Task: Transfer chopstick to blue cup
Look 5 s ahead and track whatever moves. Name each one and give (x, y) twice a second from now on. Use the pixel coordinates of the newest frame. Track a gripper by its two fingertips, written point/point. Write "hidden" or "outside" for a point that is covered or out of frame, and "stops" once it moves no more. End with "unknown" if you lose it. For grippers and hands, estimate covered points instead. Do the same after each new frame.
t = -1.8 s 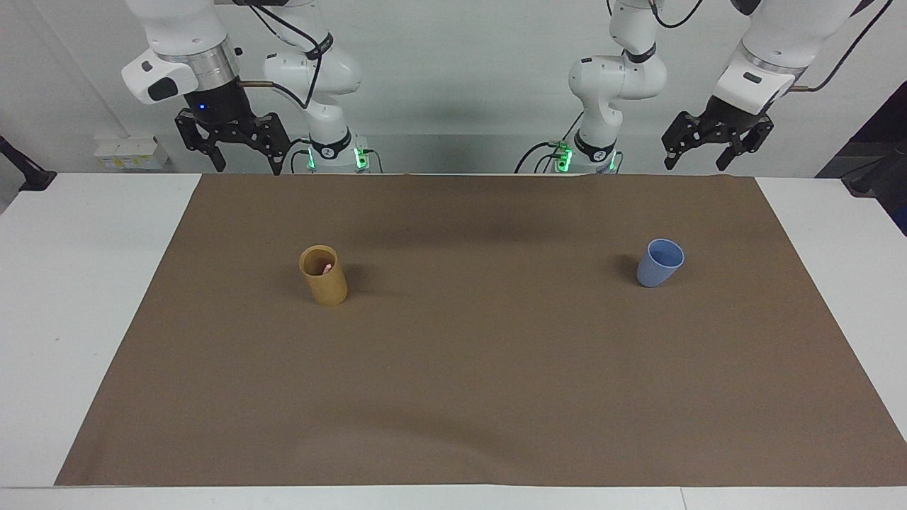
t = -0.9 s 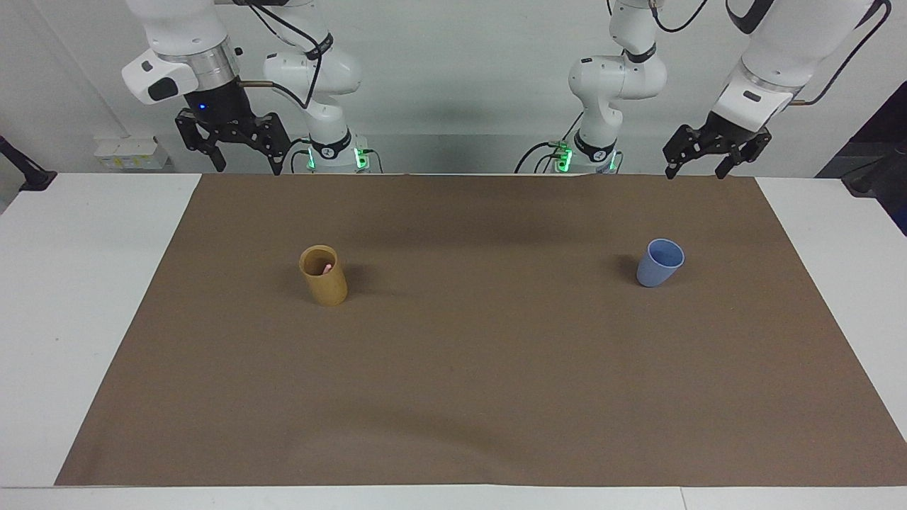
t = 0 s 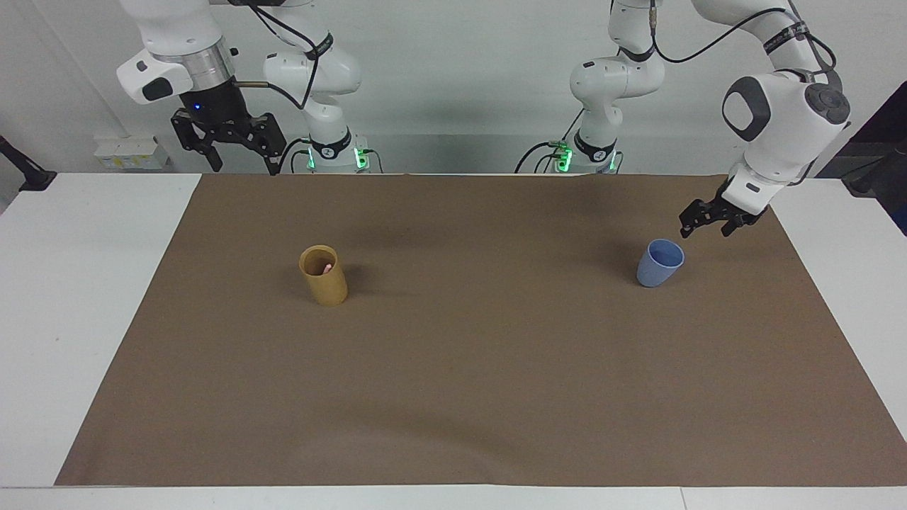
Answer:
blue cup: (659, 262) (659, 262) (660, 260) (658, 257) (657, 257) (606, 257) (543, 263) (528, 268) stops
robot's left gripper: (686, 235)/(725, 234) (668, 246)/(703, 245) (675, 250)/(687, 249) (678, 250)/(683, 249) (679, 249)/(681, 248) (624, 247)/(626, 246) (539, 252)/(541, 252) (543, 258)/(544, 258) (542, 258)/(543, 257) (541, 258)/(544, 257) (535, 260)/(550, 253)
robot's right gripper: (219, 168)/(272, 171) (215, 167)/(268, 172) (215, 167)/(268, 172) (215, 167)/(268, 172) (215, 167)/(268, 172) (216, 167)/(268, 171) (216, 168)/(268, 173) (230, 195)/(282, 197) (281, 254)/(334, 252) (309, 272)/(351, 272) (312, 270)/(344, 270)

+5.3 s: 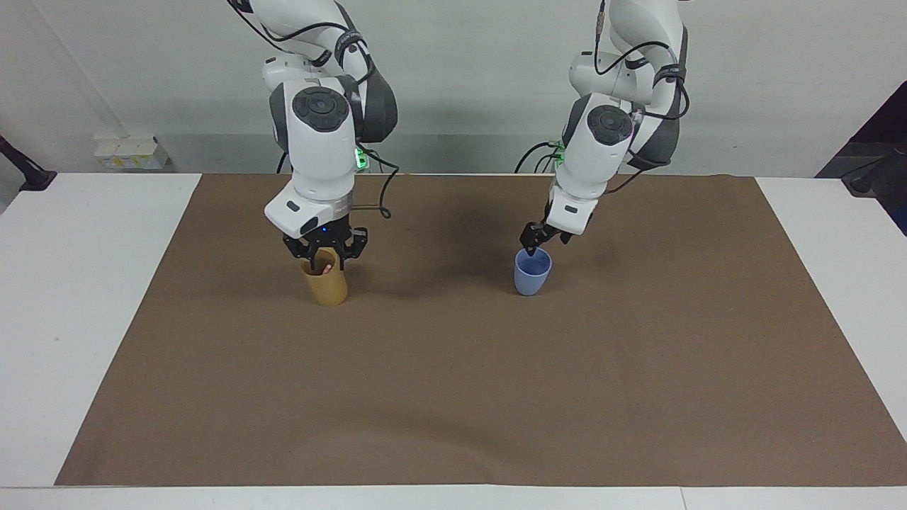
pink chopstick: (327, 279) (327, 279) (334, 278) (331, 274) (323, 265) (325, 242) (349, 197) (424, 179) (487, 174) (515, 191) (527, 214)
robot's left gripper: (530, 255)/(561, 244) (620, 218)/(666, 215) (684, 194)/(733, 192) (691, 182)/(741, 183) (688, 181)/(736, 183) (697, 181)/(746, 182) stops
robot's right gripper: (313, 265)/(340, 265) (324, 265)/(329, 265) (325, 264)/(329, 264) (320, 260)/(325, 260) (308, 244)/(313, 244) (298, 217)/(303, 217) (329, 165)/(334, 164) (412, 136)/(417, 135) (470, 133)/(475, 131) (502, 160)/(507, 159) (520, 182)/(524, 181)

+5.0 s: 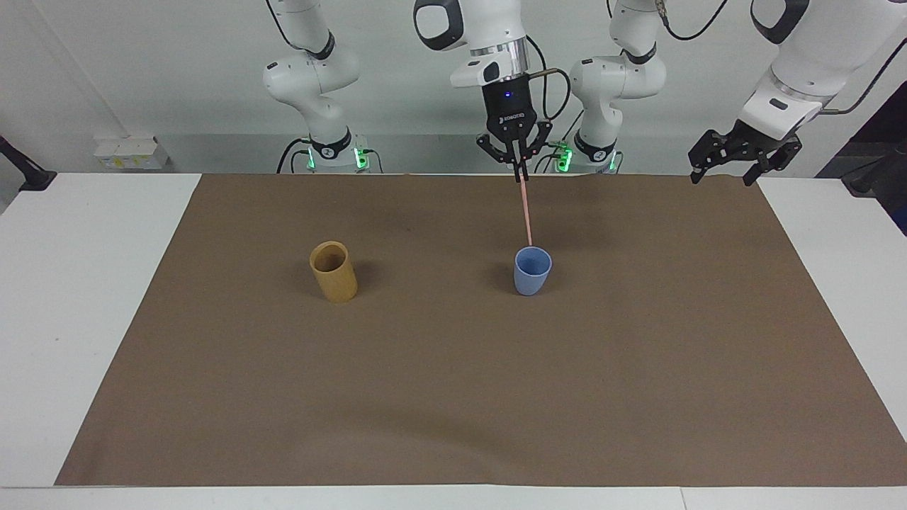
pink chopstick: (527, 214) (531, 224) (534, 244) (531, 249) (523, 261) stops
robot's right gripper: (519, 181)/(524, 180) (526, 198)/(530, 197) (528, 215)/(532, 214) (527, 215)/(533, 214) (524, 216)/(535, 214) (513, 216)/(542, 210) (453, 200)/(502, 199) (347, 198)/(397, 201) (279, 198)/(330, 200) (245, 189)/(298, 192) (245, 190)/(297, 193)

